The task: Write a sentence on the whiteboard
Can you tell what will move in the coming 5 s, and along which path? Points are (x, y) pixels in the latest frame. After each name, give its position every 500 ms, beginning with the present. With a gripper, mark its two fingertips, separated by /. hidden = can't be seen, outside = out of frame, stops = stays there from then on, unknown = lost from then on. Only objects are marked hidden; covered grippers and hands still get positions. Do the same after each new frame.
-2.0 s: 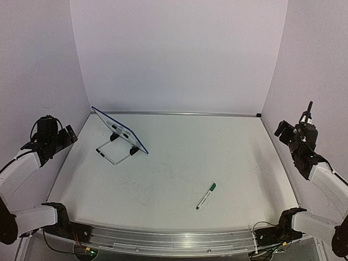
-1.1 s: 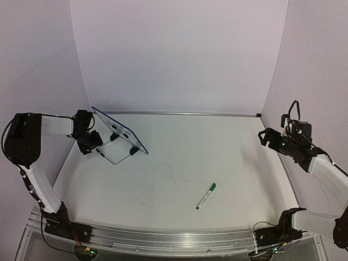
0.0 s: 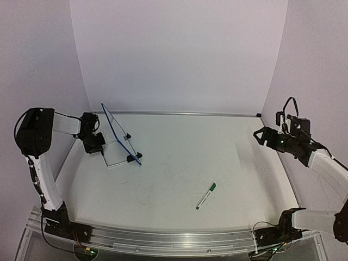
blue-framed whiteboard with stand: (121, 136) (130, 144) (145, 159) (150, 164) (150, 164) (148, 162) (158, 153) (179, 142) (186, 141) stops
left gripper: (102, 152)/(102, 150) (115, 152)/(115, 150) (130, 154)/(132, 152) (136, 154)/(138, 151) (131, 147)/(132, 145) (121, 139)/(121, 136) (117, 139)/(118, 136) (112, 136)/(112, 133) (111, 139)/(111, 137) (109, 147)/(109, 144) (110, 150)/(110, 148)
right gripper: (253, 135)/(254, 133) (228, 142)/(228, 140) (202, 161)/(202, 159) (185, 181)/(185, 179) (176, 180)/(176, 177) (173, 175)/(175, 173) (177, 173)/(179, 172) (189, 172)/(192, 171) (195, 170)/(198, 170) (199, 172)/(203, 171) (207, 185)/(213, 185)

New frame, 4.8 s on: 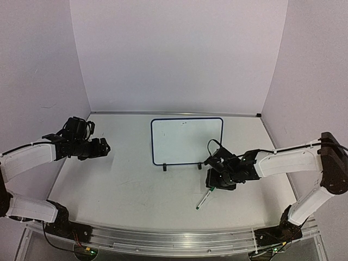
white marker pen: (206, 197) (206, 197) (205, 197) (207, 197) (208, 197) (203, 188) (190, 184) (185, 183) (183, 182) (176, 164) (171, 146)
green marker cap: (213, 187) hidden hidden hidden hidden (193, 170) (181, 170) (174, 170) (173, 170) (162, 156) (154, 141)
left gripper: (110, 150)/(110, 147) (111, 151)/(111, 148) (111, 151)/(111, 148) (111, 151)/(111, 148) (117, 152)/(116, 150) (139, 159)/(139, 157) (167, 163)/(167, 160) (176, 166)/(175, 163) (175, 167)/(174, 164) (164, 155)/(164, 151) (155, 141)/(155, 137)
right gripper: (207, 183)/(213, 182) (206, 190)/(213, 190) (203, 187)/(208, 187) (205, 191)/(209, 191) (205, 193)/(209, 192) (198, 183)/(200, 181) (183, 177)/(185, 175) (176, 176)/(178, 173) (174, 175)/(176, 172) (176, 162)/(177, 159) (173, 151)/(174, 148)

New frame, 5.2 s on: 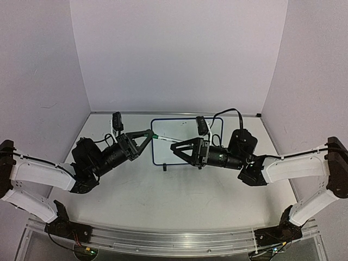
white marker pen: (169, 140) (175, 145) (176, 146) (176, 145) (177, 146) (183, 148) (190, 150) (194, 155) (195, 158) (196, 159) (194, 153)
green marker cap: (152, 136) (157, 140) (159, 142) (159, 141) (160, 141) (147, 148) (130, 156) (126, 164) (127, 172) (124, 173) (124, 173)
left gripper: (153, 135)/(152, 132) (158, 139)/(158, 136) (160, 141)/(160, 137) (160, 140)/(160, 136) (161, 140)/(161, 137) (147, 148)/(148, 144) (130, 156)/(132, 153) (125, 163)/(128, 161) (127, 168)/(131, 166) (129, 162)/(132, 159) (140, 144)/(141, 141)
right gripper: (171, 148)/(171, 145) (170, 146)/(171, 142) (170, 145)/(170, 142) (171, 145)/(171, 142) (172, 145)/(172, 143) (178, 148)/(179, 146) (186, 151)/(186, 148) (190, 156)/(190, 153) (190, 158)/(191, 155) (191, 159)/(192, 157) (189, 153)/(190, 151)

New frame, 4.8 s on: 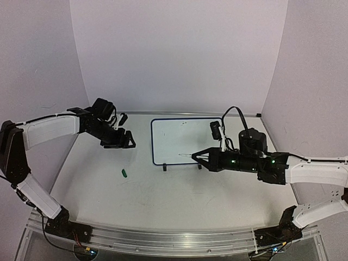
white marker pen: (196, 157) (191, 147) (182, 140) (177, 138) (174, 138) (171, 136) (171, 131) (171, 128) (170, 130) (172, 133) (174, 129)
left gripper: (134, 147)/(135, 145) (148, 138)/(149, 135) (153, 135)/(155, 131) stops
right gripper: (191, 157)/(192, 154) (186, 148)/(186, 145) (177, 141)/(178, 138) (172, 139)/(172, 136) (169, 139)/(170, 136) (166, 137)/(167, 134) (166, 132)/(167, 129) (166, 129)/(166, 126) (165, 130)/(166, 128) (167, 133)/(168, 131) (169, 130)/(169, 127)

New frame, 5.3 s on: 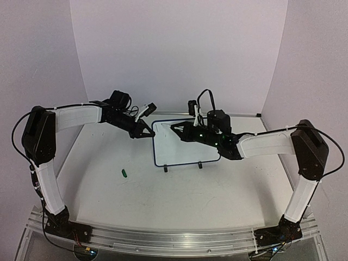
white marker pen: (175, 127) (174, 131) (172, 135) (172, 139) (173, 142) (176, 140) (176, 136) stops
right gripper: (170, 128)/(171, 125) (169, 131)/(169, 129) (167, 135)/(168, 132) (167, 139)/(168, 137) (169, 143)/(169, 140) (171, 141)/(171, 138) (171, 136)/(172, 133) (169, 136)/(170, 134) (171, 138)/(171, 135) stops

